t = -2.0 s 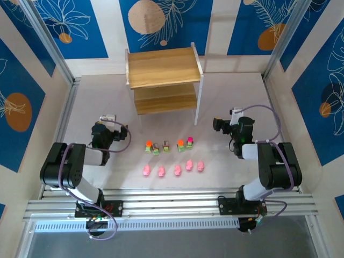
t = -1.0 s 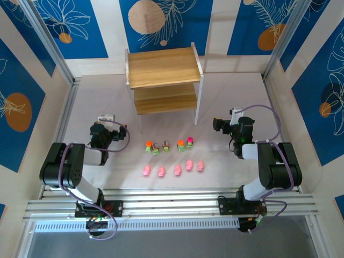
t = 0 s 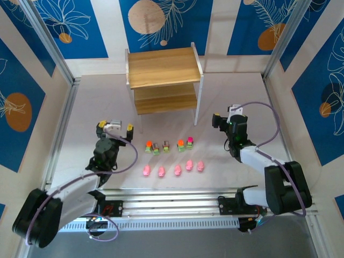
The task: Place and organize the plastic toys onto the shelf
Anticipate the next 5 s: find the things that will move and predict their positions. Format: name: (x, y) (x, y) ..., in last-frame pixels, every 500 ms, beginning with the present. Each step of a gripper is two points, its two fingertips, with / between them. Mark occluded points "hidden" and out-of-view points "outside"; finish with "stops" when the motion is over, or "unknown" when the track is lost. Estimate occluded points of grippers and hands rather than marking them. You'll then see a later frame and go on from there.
robot's left gripper: (107, 121)/(128, 124) (123, 133)/(143, 138) (125, 146)/(145, 152) (119, 151)/(140, 155) (117, 151)/(138, 154) (117, 151)/(138, 154) (117, 151)/(137, 154) (117, 151)/(137, 154) (117, 151)/(137, 154) (117, 151)/(138, 155) (122, 147)/(142, 155)
robot's right gripper: (218, 114)/(237, 115) (210, 119)/(231, 122) (202, 152)/(223, 151) (203, 164)/(218, 165) (198, 167)/(212, 168) (196, 166)/(208, 167) (196, 166)/(206, 167) (198, 167)/(206, 168) (198, 166)/(205, 167) (200, 166)/(205, 166) (202, 158)/(207, 159)

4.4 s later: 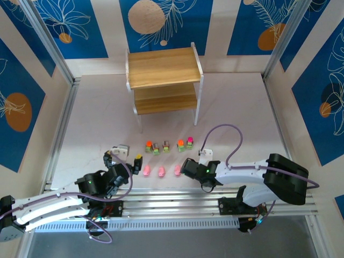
robot's left gripper: (117, 151)/(138, 155) (121, 148)/(141, 155) (124, 147)/(143, 157) (128, 149)/(147, 160) (131, 150)/(148, 162) stops
robot's right gripper: (199, 166)/(205, 166) (203, 162)/(208, 163) (197, 143)/(202, 143) (193, 135)/(198, 134) (189, 125)/(194, 124) (187, 115)/(193, 115) (186, 108)/(191, 108) (187, 105)/(192, 105) (187, 103)/(192, 103) stops

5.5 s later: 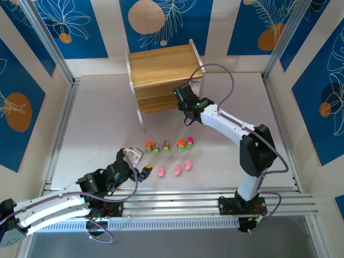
robot's right gripper: (187, 100)/(193, 101) (186, 99)/(193, 100) (185, 99)/(194, 100) (186, 106)/(195, 107) (187, 120)/(197, 121) (188, 148)/(199, 148) (189, 160)/(199, 160) (185, 163)/(195, 163) (184, 163)/(192, 163) (188, 164)/(195, 164) (192, 163)/(199, 163)

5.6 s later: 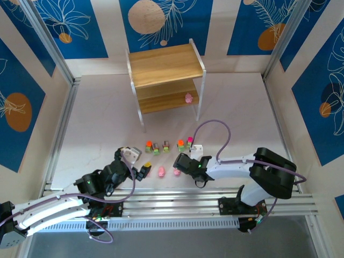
robot's right gripper: (191, 163)/(199, 163) (191, 163)/(199, 163) (193, 162)/(199, 162) (195, 158)/(200, 157) (189, 141)/(195, 140) (184, 125)/(189, 124) (181, 114)/(186, 113) (181, 107)/(186, 106) (178, 104)/(183, 103) (178, 102)/(183, 101) (179, 101)/(185, 100)

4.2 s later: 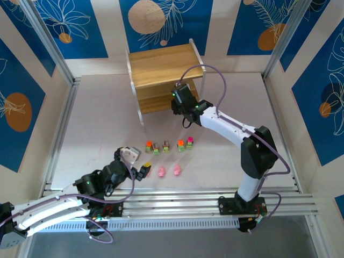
robot's right gripper: (178, 103)/(183, 102) (179, 101)/(184, 101) (180, 100)/(185, 99) (179, 98)/(186, 97) (179, 98)/(186, 97) (177, 99)/(186, 98) (178, 101)/(187, 100) (182, 111)/(191, 110) (181, 132)/(190, 130) (181, 150)/(190, 149) (178, 162)/(187, 160)

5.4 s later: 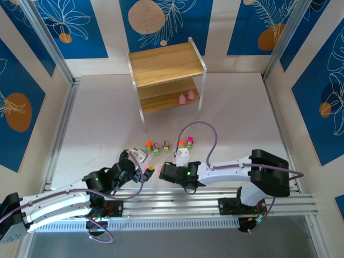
robot's left gripper: (135, 153)/(151, 165) (134, 153)/(151, 165) (134, 152)/(151, 165) (134, 152)/(151, 164) (135, 152)/(151, 165) (135, 152)/(151, 165) (135, 153)/(151, 165) (136, 153)/(152, 166) (138, 148)/(154, 160) (133, 144)/(150, 154) (135, 145)/(152, 155)
robot's right gripper: (176, 166)/(185, 165) (172, 168)/(181, 167) (175, 167)/(184, 167) (174, 169)/(184, 168) (174, 169)/(182, 168) (174, 169)/(182, 168) (177, 169)/(181, 169) (183, 160)/(187, 160) (188, 146)/(192, 145) (179, 127)/(183, 127) (174, 114)/(179, 113)

